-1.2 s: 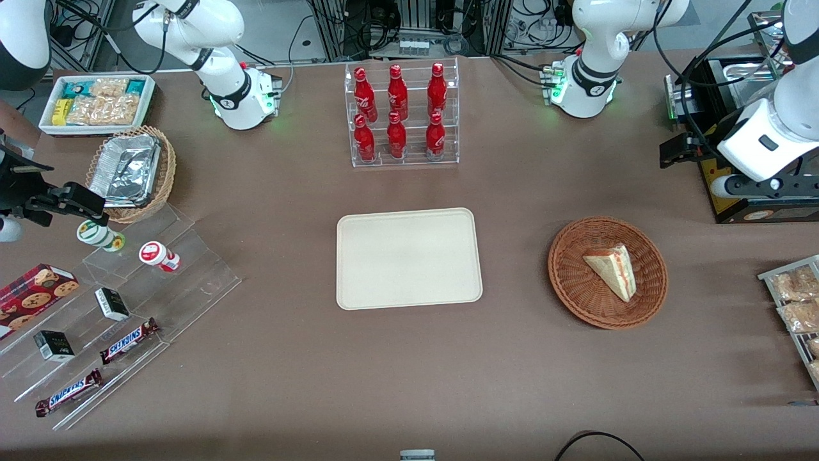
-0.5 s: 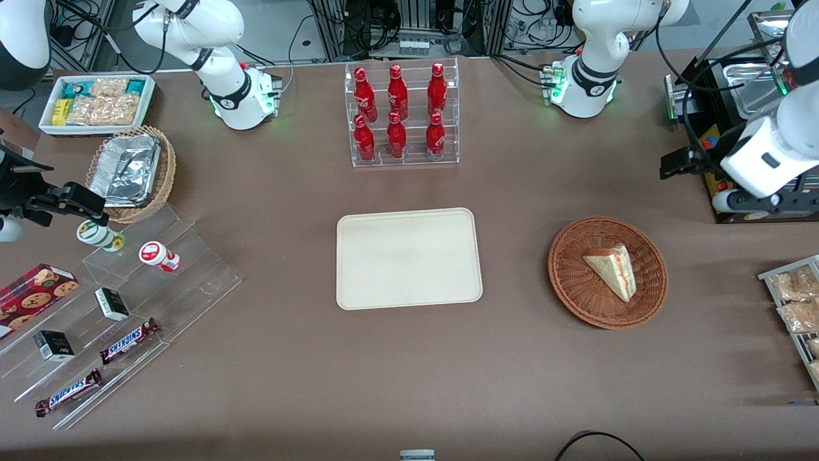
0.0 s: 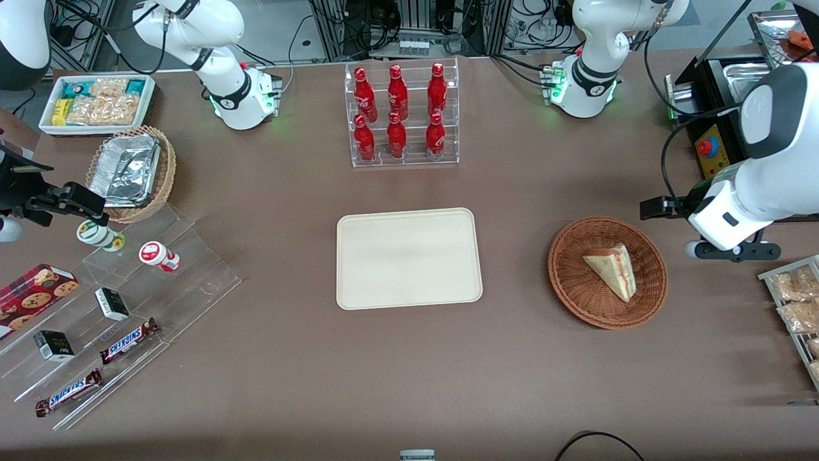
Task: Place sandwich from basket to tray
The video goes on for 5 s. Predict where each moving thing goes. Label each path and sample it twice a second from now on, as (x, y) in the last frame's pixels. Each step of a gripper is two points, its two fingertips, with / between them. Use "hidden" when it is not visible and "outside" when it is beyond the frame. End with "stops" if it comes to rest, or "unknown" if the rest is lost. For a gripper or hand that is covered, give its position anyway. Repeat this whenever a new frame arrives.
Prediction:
triangular sandwich: (614, 270) (614, 270) (614, 270) (614, 270) (614, 270) (614, 270) (614, 270) (587, 267) (558, 263) (502, 264) (444, 265)
gripper: (643, 216)/(688, 216) (629, 237)/(671, 235) (620, 251)/(656, 241) (616, 261)/(645, 242) (611, 264)/(639, 245) (605, 267)/(632, 248) (605, 265)/(622, 253) (612, 255)/(620, 251) (565, 249)/(570, 247) (496, 248)/(501, 247) (435, 249)/(441, 248)

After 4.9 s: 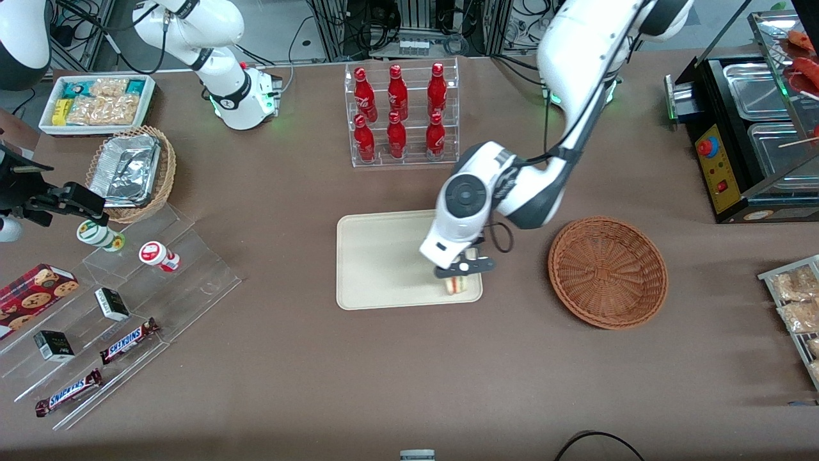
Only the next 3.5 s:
triangular sandwich: (452, 266) (419, 262) stops
gripper: (447, 250)/(453, 249) (414, 246)/(419, 246) (410, 246)/(415, 245) (402, 247)/(421, 244) (394, 249)/(430, 241) (420, 243)/(458, 233) (484, 248)/(525, 241) (557, 240)/(601, 237)

